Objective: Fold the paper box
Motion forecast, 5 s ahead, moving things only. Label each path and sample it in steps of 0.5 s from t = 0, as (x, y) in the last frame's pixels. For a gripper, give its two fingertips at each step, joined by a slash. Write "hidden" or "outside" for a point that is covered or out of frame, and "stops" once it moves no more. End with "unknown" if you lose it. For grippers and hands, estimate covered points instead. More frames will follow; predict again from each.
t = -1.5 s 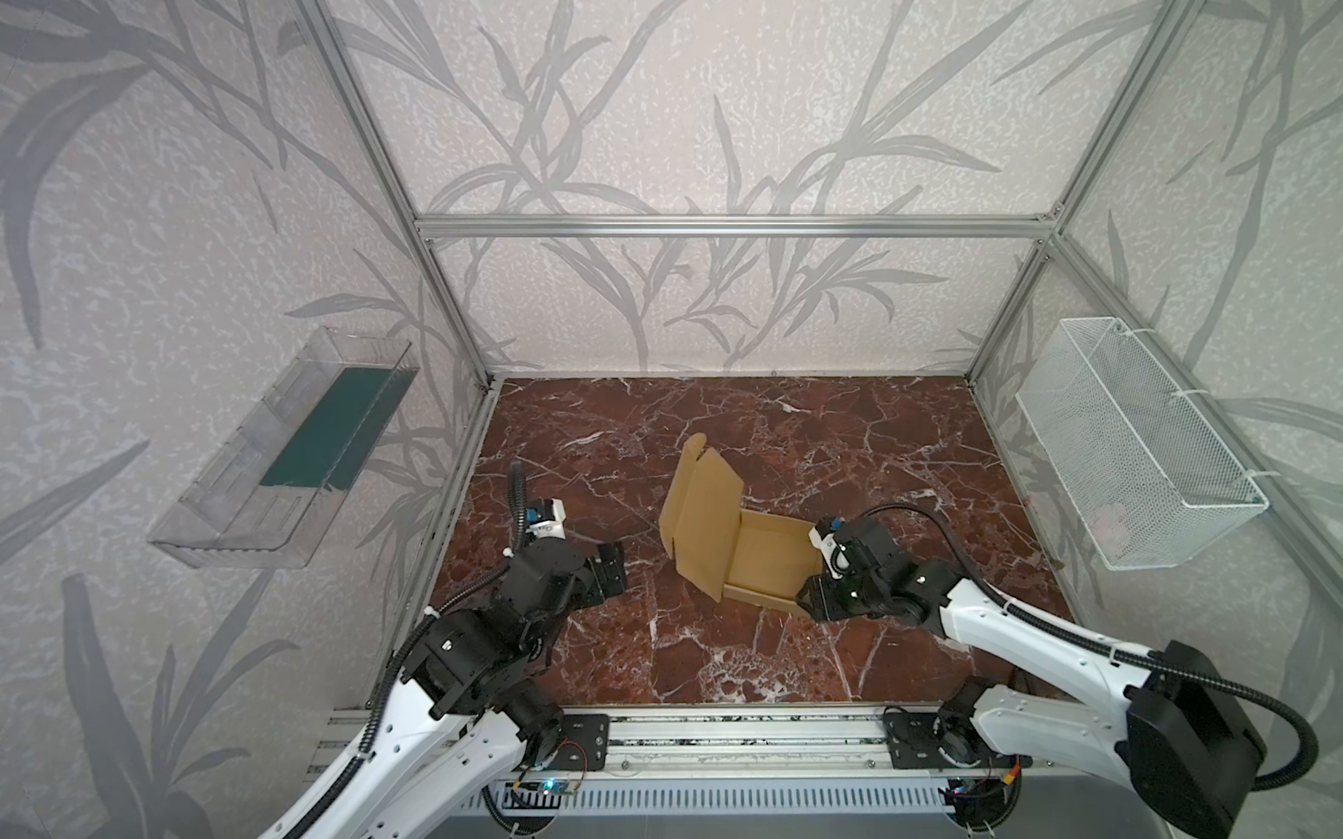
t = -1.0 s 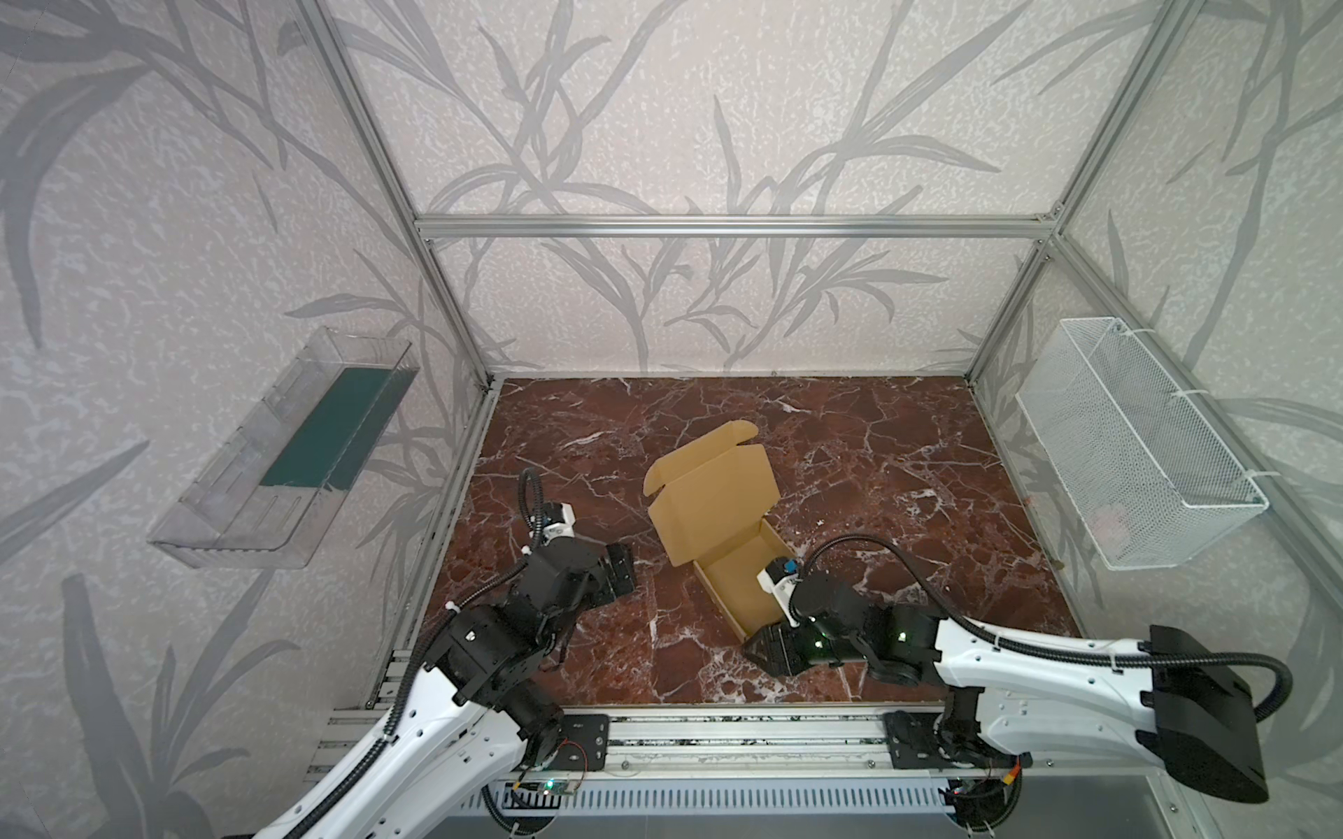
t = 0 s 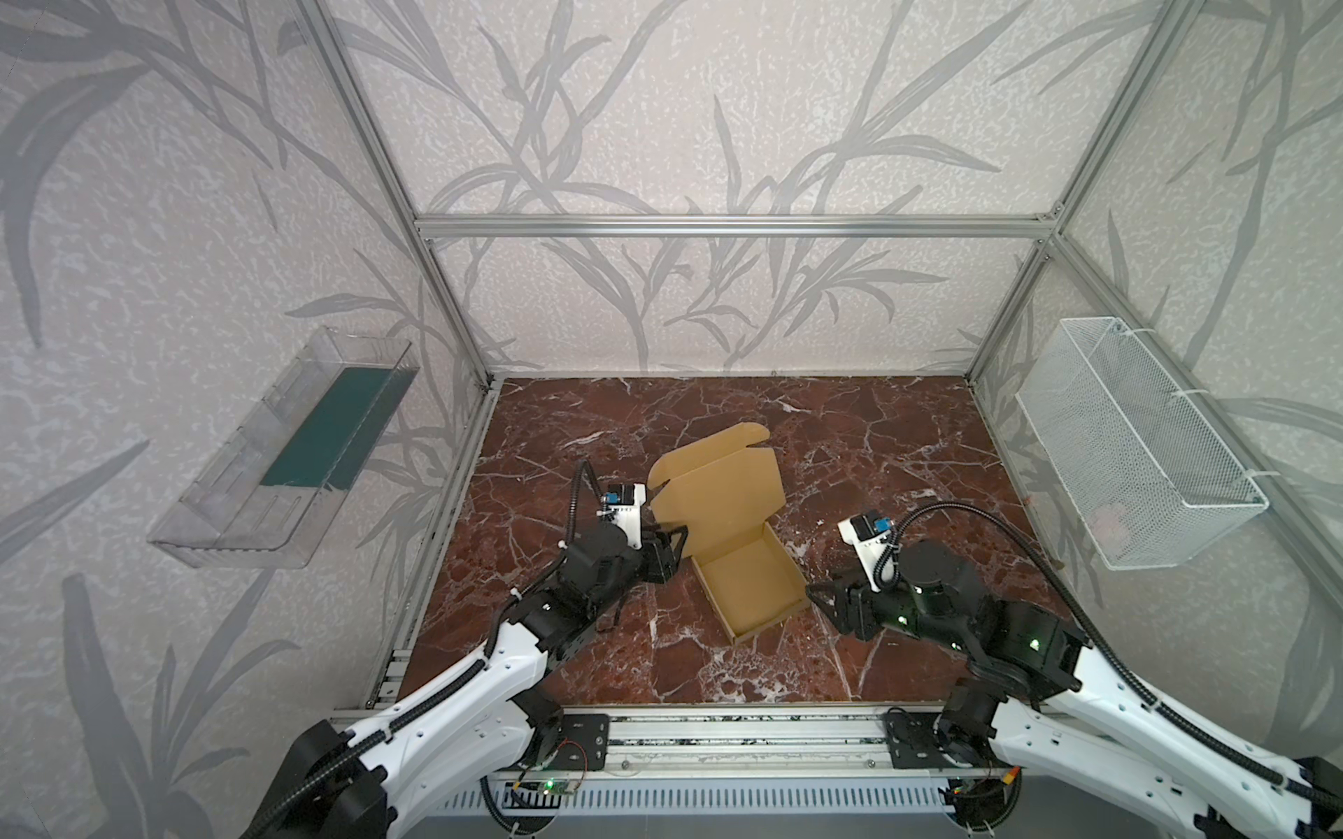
brown cardboard box: (730, 531) (730, 531) (730, 531) (728, 531) (728, 538) (738, 574) (747, 609) (754, 633) stops
robot's left gripper: (659, 528)/(685, 529) (648, 524)/(679, 525) (653, 532)/(676, 532) (669, 524)/(672, 524) (674, 518)/(675, 518) (693, 551)/(693, 551) (696, 571)/(696, 572) (696, 593)/(696, 594) stops
robot's right gripper: (806, 590)/(831, 576) (808, 594)/(831, 578) (804, 596)/(827, 580) (805, 596)/(828, 579) (810, 587)/(836, 568) (808, 565)/(832, 548) (809, 569)/(830, 551) (800, 566)/(813, 547) (792, 562)/(795, 542) (790, 556)/(796, 536) (781, 556)/(782, 537)

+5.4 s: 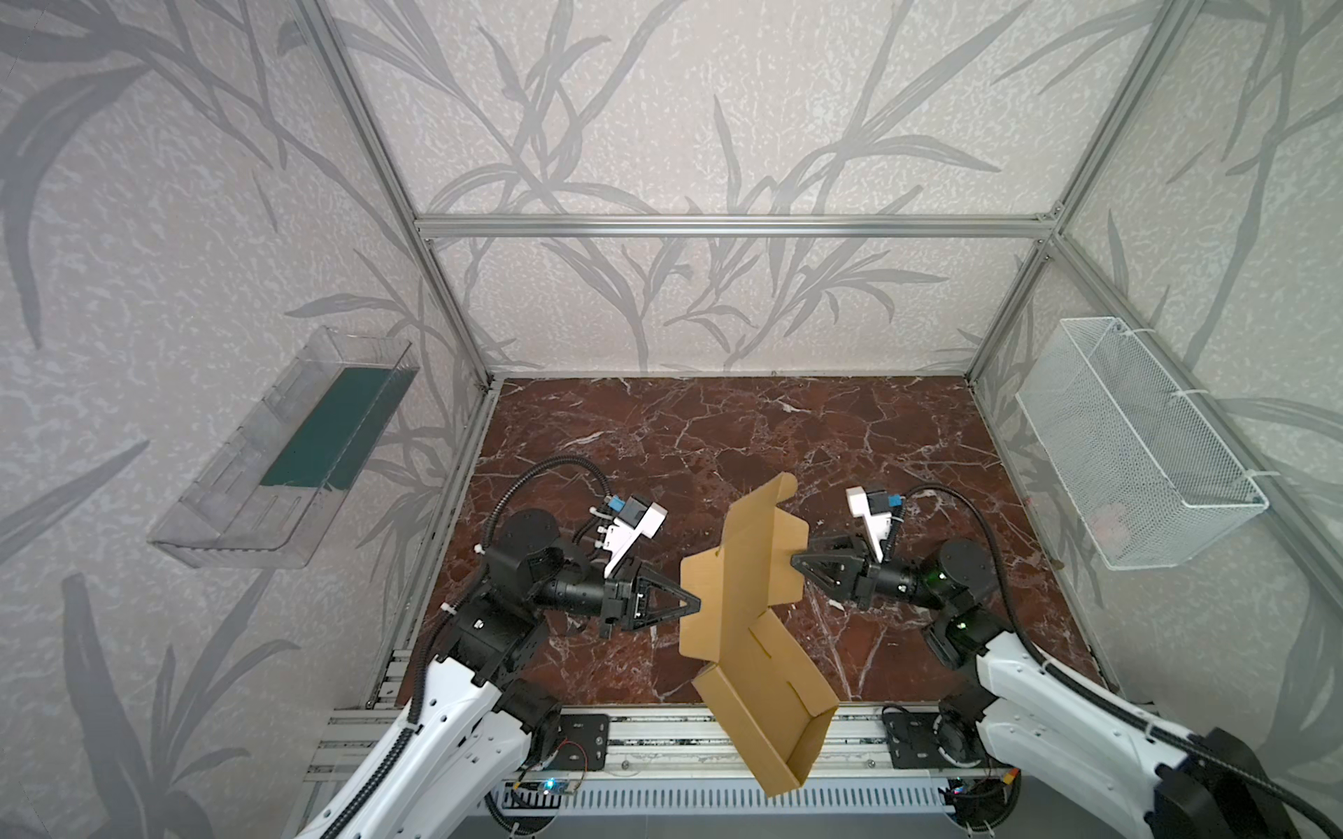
brown cardboard box: (755, 638) (763, 623) (758, 586) (752, 550) (747, 530) (749, 546) (754, 561) (758, 574) (760, 590) (761, 602) (764, 607)
robot's left gripper: (698, 603)/(698, 603) (702, 575)/(702, 576) (697, 538)/(697, 539) (705, 521)/(706, 521) (702, 498)/(703, 498) (709, 523)/(710, 523) (714, 543)/(715, 544) (715, 557)/(716, 557) (717, 573)/(718, 573) (717, 590)/(718, 591) (718, 602)/(733, 610)
robot's right gripper: (791, 559)/(789, 547) (811, 553)/(812, 551) (818, 540)/(819, 539) (811, 517)/(812, 517) (792, 485)/(794, 485) (791, 507)/(792, 506) (794, 523)/(795, 523) (796, 537)/(798, 537) (797, 554)/(799, 554) (804, 579)/(806, 579) (811, 589)/(813, 589)

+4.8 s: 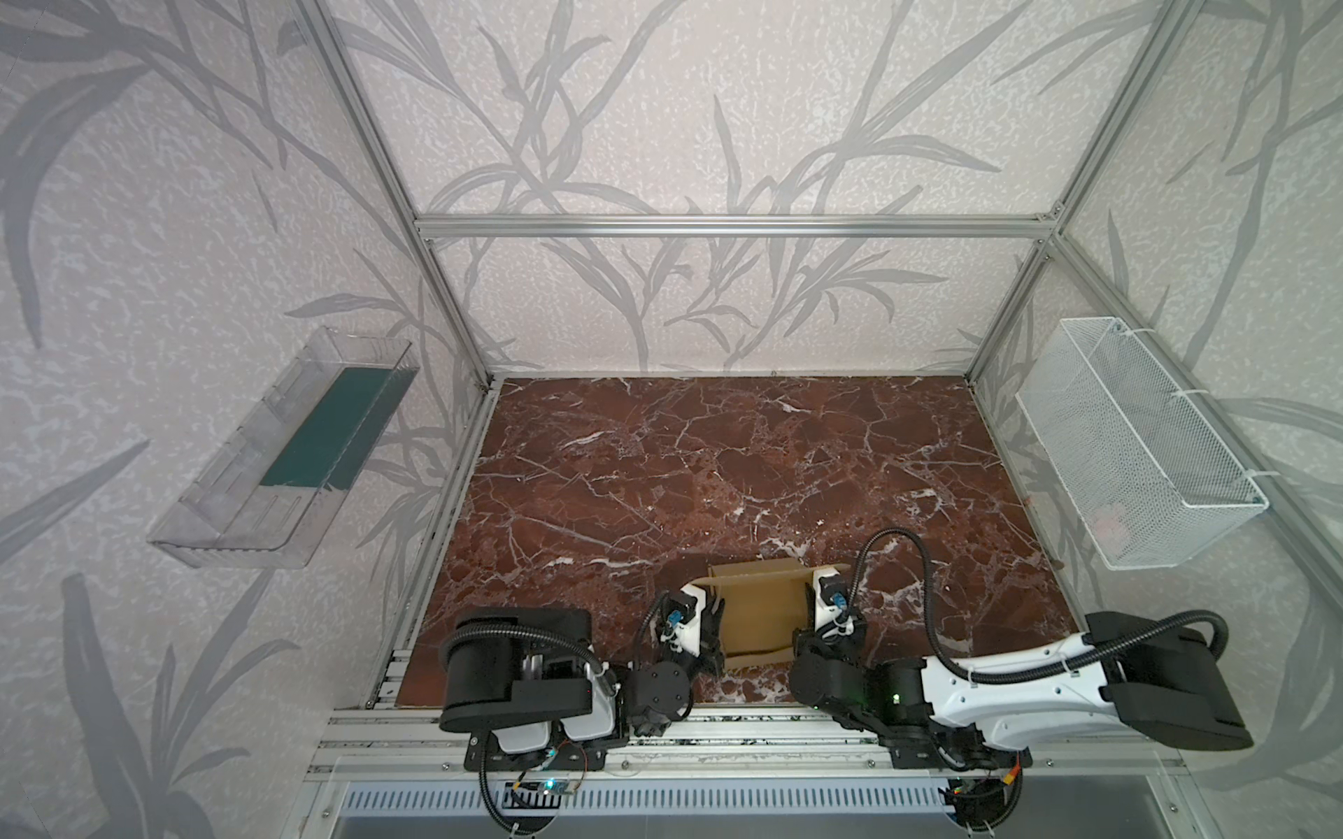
robot's left gripper: (717, 598)/(723, 601) (721, 605)/(742, 618) (727, 593)/(750, 610) (699, 576)/(732, 590) (686, 570)/(719, 580) (680, 556)/(713, 562) (682, 548)/(713, 552) (710, 556)/(740, 560) (703, 591)/(729, 592) (708, 608)/(733, 608) (712, 610)/(737, 609)
robot's right gripper: (807, 587)/(809, 586) (813, 590)/(815, 590) (817, 590)/(819, 590) (812, 598)/(821, 597) (803, 602)/(835, 595) (826, 607)/(861, 595) (853, 601)/(884, 580) (799, 615)/(837, 578) (788, 634)/(820, 606) (794, 652)/(829, 634) (793, 647)/(829, 632)

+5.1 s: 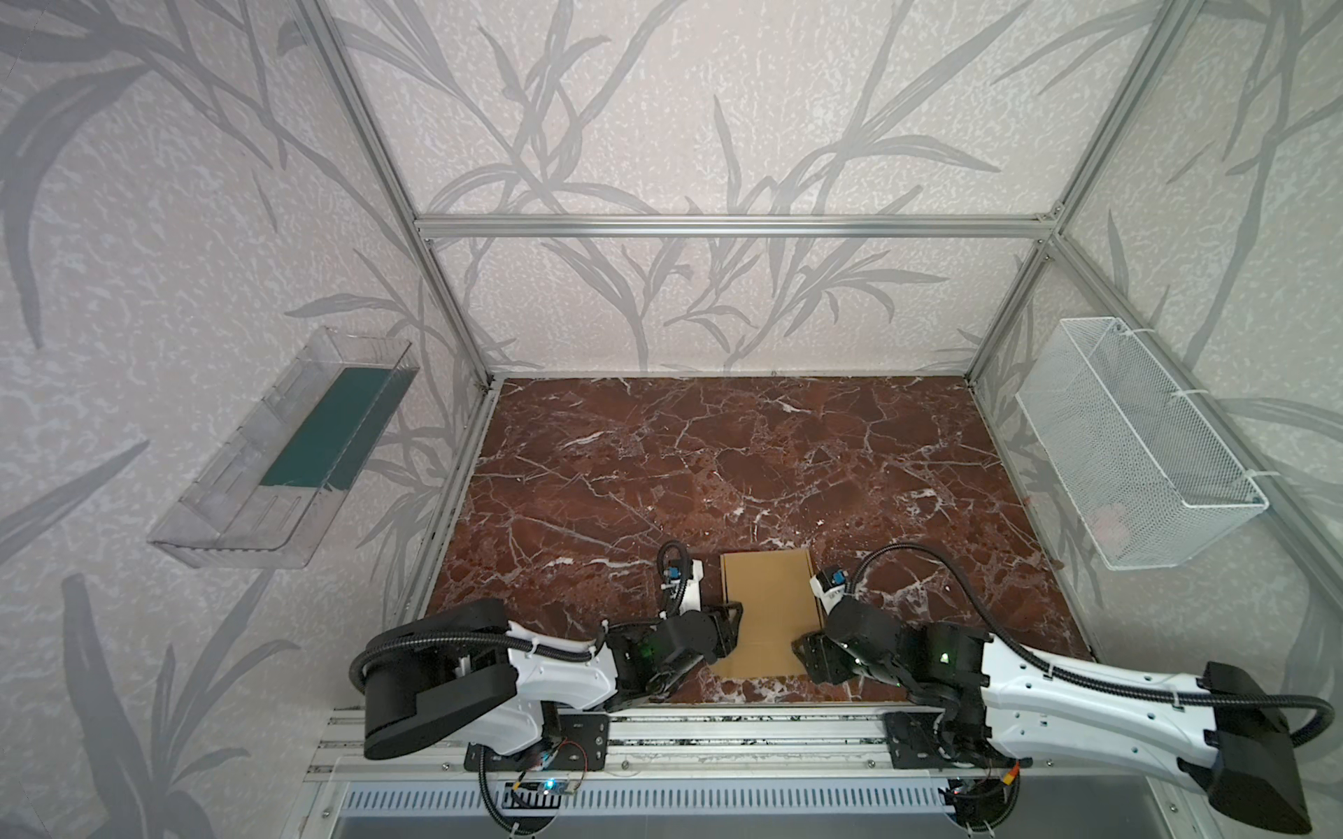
robot's left gripper: (714, 609)/(739, 607) (721, 587)/(744, 584) (688, 577)/(715, 572) (708, 608)/(735, 605) (722, 616)/(749, 612) (723, 620)/(750, 616) (724, 615)/(749, 610) (718, 619)/(742, 614) (723, 634)/(746, 629) (734, 633)/(755, 627) (736, 632)/(756, 627)

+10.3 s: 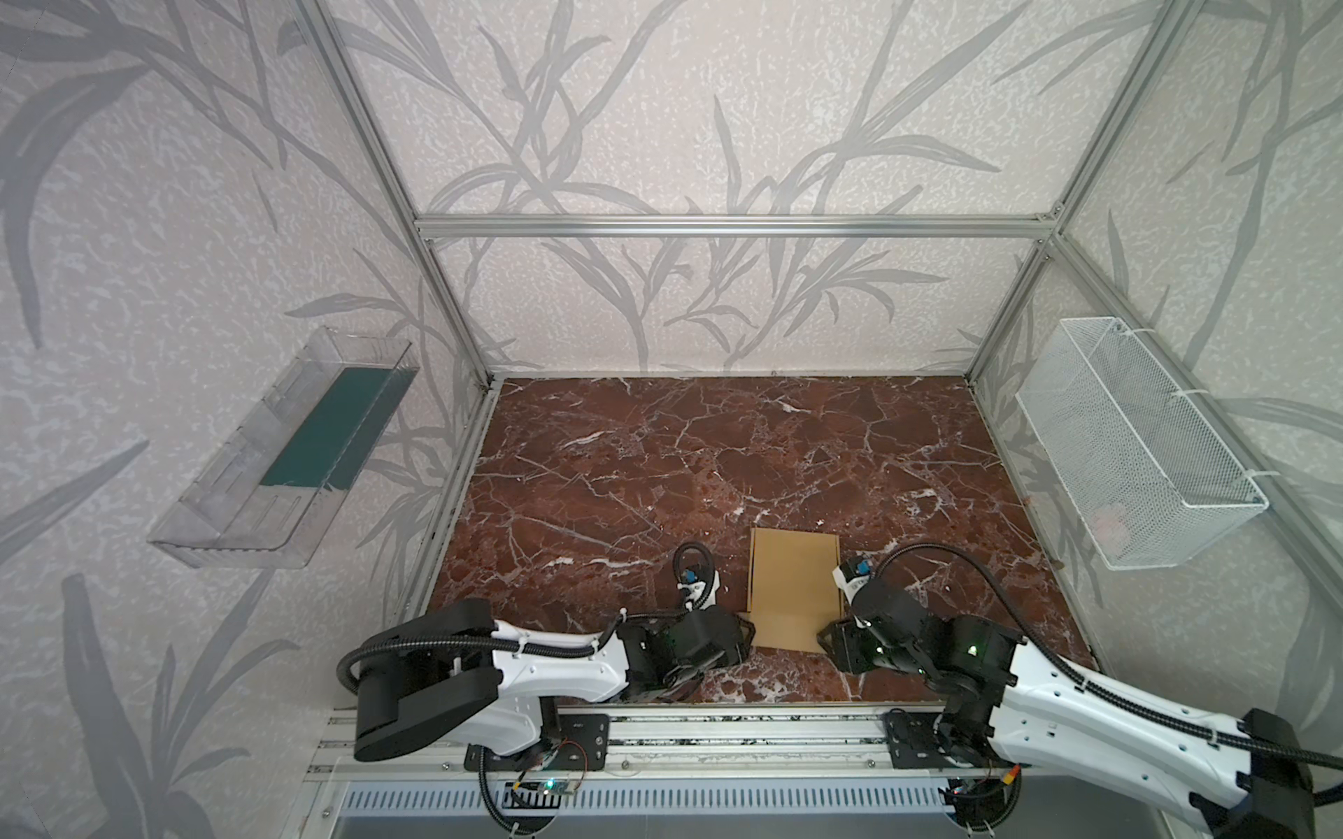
robot's left gripper: (735, 632)/(753, 628) (750, 629)/(767, 626) (743, 620)/(761, 616) (734, 608)/(753, 605) (762, 606)/(779, 602) (769, 604)/(785, 600) (770, 605)/(785, 601) (773, 606)/(788, 601) (776, 615)/(793, 611) (775, 616)/(792, 612) (763, 619)/(782, 614)
robot's right gripper: (818, 638)/(843, 632) (816, 638)/(841, 632) (827, 632)/(855, 626) (830, 629)/(861, 623) (825, 625)/(857, 618) (828, 623)/(860, 617) (828, 622)/(861, 616) (829, 623)/(862, 617) (828, 627)/(860, 622) (831, 618)/(865, 612) (840, 610)/(881, 606)

